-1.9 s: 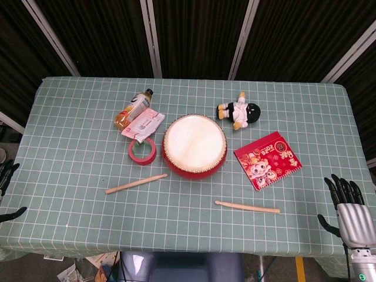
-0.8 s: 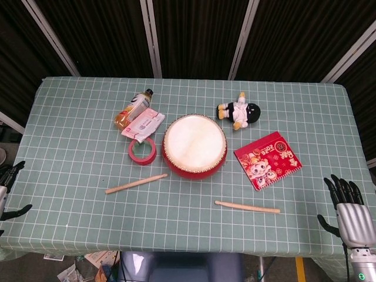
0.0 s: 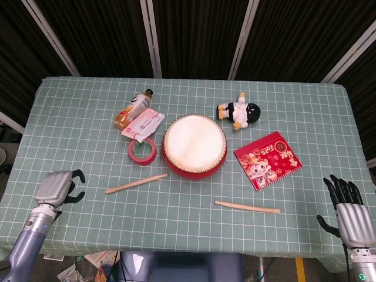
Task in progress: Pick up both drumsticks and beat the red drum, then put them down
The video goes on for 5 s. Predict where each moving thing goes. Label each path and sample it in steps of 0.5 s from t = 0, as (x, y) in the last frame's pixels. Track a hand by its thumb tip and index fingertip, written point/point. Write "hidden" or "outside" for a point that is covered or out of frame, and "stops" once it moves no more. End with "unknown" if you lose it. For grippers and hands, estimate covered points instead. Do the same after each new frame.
wooden drumstick: (136, 183) (136, 183) (136, 183) (136, 183) (136, 183) (112, 175) (99, 175) (96, 175) stops
left robot hand: (85, 193)/(84, 182) (114, 192)/(113, 182) (120, 190)/(119, 181) (121, 191)/(120, 183) (118, 188)/(117, 182) (92, 180)/(93, 175) (80, 180)/(81, 175) (78, 180)/(79, 174) stops
right robot hand: (317, 216)/(324, 178) (317, 216)/(323, 178) (317, 215)/(323, 178) (316, 215)/(323, 178) (317, 216)/(324, 178) (311, 215)/(317, 178) (288, 216)/(288, 195) (274, 216)/(274, 201) (268, 215)/(269, 203) (268, 214)/(268, 204) (270, 213)/(270, 207)

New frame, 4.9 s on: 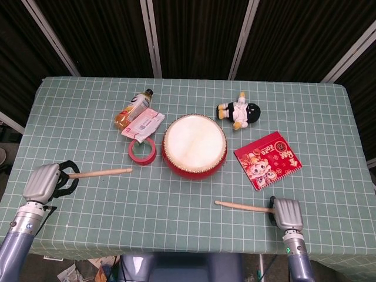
wooden drumstick: (95, 174) (95, 174) (98, 167) (123, 145) (160, 122) (163, 126) (150, 132) (124, 116) (100, 122) (93, 125) (90, 126)
wooden drumstick: (247, 207) (246, 205) (254, 191) (267, 179) (270, 178) (270, 179) (273, 179) (260, 173) (246, 152) (243, 142) (247, 140)
left robot hand: (77, 179)/(78, 173) (77, 179)/(78, 173) (78, 170)/(79, 164) (100, 145)/(102, 139) (136, 122)/(138, 116) (143, 126)/(145, 120) (135, 130)/(136, 125) (100, 118)/(102, 112) (79, 127)/(81, 122) (74, 129)/(75, 124) (71, 131)/(73, 125)
right robot hand: (271, 213)/(271, 207) (269, 213)/(269, 206) (278, 202)/(279, 195) (289, 192)/(291, 186) (291, 192)/(293, 185) (291, 192)/(293, 186) (293, 193)/(295, 186) (283, 184)/(284, 178) (272, 162)/(273, 155) (267, 153)/(268, 146) (270, 150)/(271, 143)

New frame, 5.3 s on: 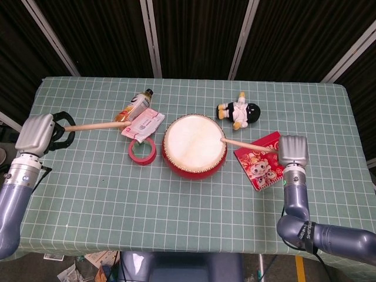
wooden drumstick: (92, 126) (113, 122) (160, 120) (160, 134) (147, 124) (106, 113) (86, 122) (89, 126) (99, 138) (114, 164) (133, 182)
wooden drumstick: (256, 147) (263, 136) (276, 148) (284, 150) (282, 151) (272, 146) (257, 150) (254, 161) (273, 156) (285, 174) (280, 194)
left robot hand: (73, 131)/(75, 125) (92, 125)/(93, 119) (137, 120)/(139, 114) (140, 132)/(142, 127) (126, 124)/(128, 118) (85, 117)/(87, 111) (69, 127)/(70, 121) (72, 130)/(73, 124) (81, 140)/(82, 135) (95, 164)/(96, 159) (114, 181)/(116, 176)
right robot hand: (279, 155)/(280, 148) (286, 150)/(288, 143) (297, 163)/(299, 156) (304, 165)/(306, 159) (302, 165)/(304, 159) (295, 158)/(297, 152) (280, 157)/(281, 151) (277, 163)/(277, 156) (300, 161)/(300, 154) (312, 181)/(312, 174) (305, 199)/(305, 193)

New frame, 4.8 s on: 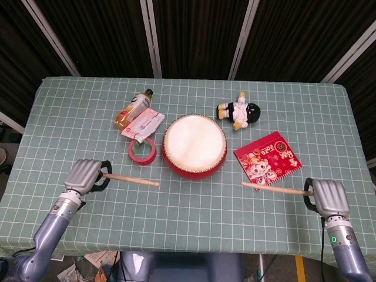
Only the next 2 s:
wooden drumstick: (128, 179) (142, 187) (141, 190) stops
wooden drumstick: (281, 190) (278, 200) (277, 209) (276, 214) (276, 215)
left robot hand: (108, 179)/(110, 173) (123, 186)/(125, 180) (114, 192)/(117, 173) (89, 189)/(90, 154) (35, 200)/(28, 157)
right robot hand: (305, 196)/(306, 190) (304, 204)/(304, 198) (306, 207)/(302, 188) (307, 198)/(307, 169) (327, 205)/(334, 169)

